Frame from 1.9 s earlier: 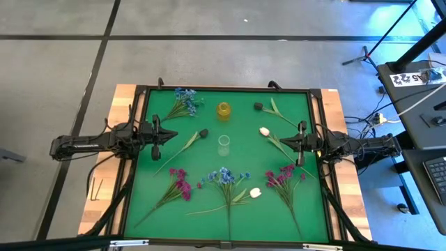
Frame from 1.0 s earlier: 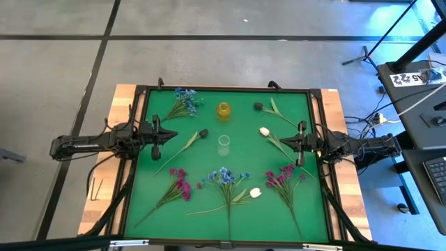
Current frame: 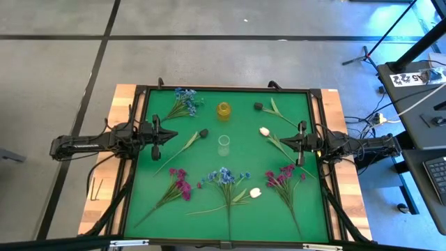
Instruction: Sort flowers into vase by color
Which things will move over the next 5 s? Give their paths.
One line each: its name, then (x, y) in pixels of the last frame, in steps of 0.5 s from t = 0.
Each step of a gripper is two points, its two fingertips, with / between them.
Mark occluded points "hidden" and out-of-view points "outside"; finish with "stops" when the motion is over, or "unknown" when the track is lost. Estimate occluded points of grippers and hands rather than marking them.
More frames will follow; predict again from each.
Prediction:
robot's right gripper: (280, 141)/(280, 141) (280, 141)/(280, 141) (280, 142)/(280, 142) (282, 141)/(282, 140) (288, 131)/(288, 131) (283, 135)/(283, 135) (280, 136)/(280, 136) (279, 147)/(281, 143) (278, 145)/(282, 139) (279, 147)/(283, 142) (279, 148)/(282, 145)

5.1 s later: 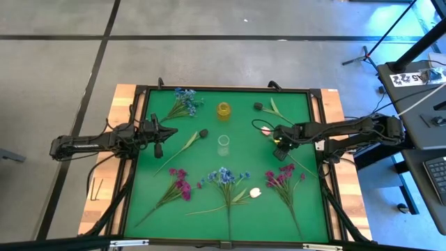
pale pink tulip: (282, 147) (270, 139) (253, 122) (241, 105) (236, 91) (231, 84) (227, 87) (224, 89) (217, 84) (206, 87) (208, 85)
robot's right gripper: (279, 147)/(281, 146) (267, 137)/(267, 137) (247, 122)/(247, 121) (238, 107)/(238, 106) (235, 90)/(235, 89) (224, 84)/(224, 84) (222, 87)/(222, 86) (222, 96)/(224, 89) (230, 98)/(232, 90) (243, 112)/(244, 103) (256, 141)/(259, 131)

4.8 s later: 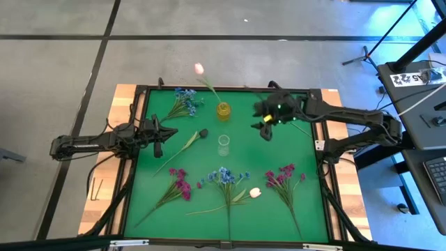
purple flower bunch: (285, 188) (285, 188) (285, 188) (285, 188) (285, 188) (285, 188) (285, 190) (284, 191) (283, 192) (279, 190) (275, 181)
robot's right gripper: (251, 128)/(253, 118) (261, 151)/(263, 141) (271, 168)/(273, 157) (283, 186)/(286, 177) (290, 199)/(295, 191) (290, 207)/(296, 200) (288, 208)/(295, 201) (286, 210)/(293, 203) (284, 211)/(291, 204) (284, 203)/(289, 197) (281, 191)/(282, 190)

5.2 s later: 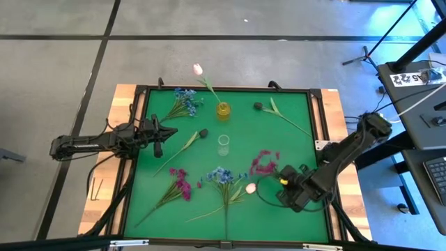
purple flower bunch: (273, 175) (270, 153) (246, 144) (238, 126) (228, 124) (229, 124) (229, 124) (226, 128) (222, 126) stops
robot's right gripper: (283, 183)/(284, 182) (275, 164)/(276, 163) (247, 150)/(248, 149) (231, 125)/(231, 124) (221, 128)/(221, 128) (225, 129)/(225, 128) (225, 131)/(226, 127) (228, 137)/(229, 126) (241, 140)/(243, 128) (268, 126)/(275, 117) (274, 115)/(282, 110)

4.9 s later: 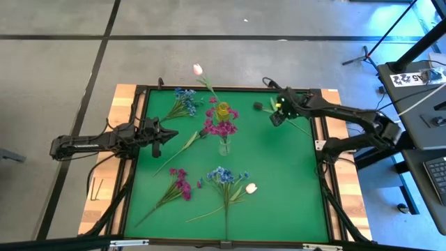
black tulip: (277, 114) (277, 114) (276, 115) (275, 116) (272, 114) (268, 105) (264, 101) (262, 104) (266, 120) (273, 125) (270, 126)
robot's right gripper: (276, 116)/(284, 111) (276, 118)/(284, 113) (275, 118)/(280, 115) (277, 120)/(279, 118) (276, 116)/(276, 115) (271, 109)/(271, 109) (265, 106)/(265, 106) (266, 110)/(266, 110) (264, 128)/(264, 128) (262, 134)/(262, 134) (258, 134)/(258, 134)

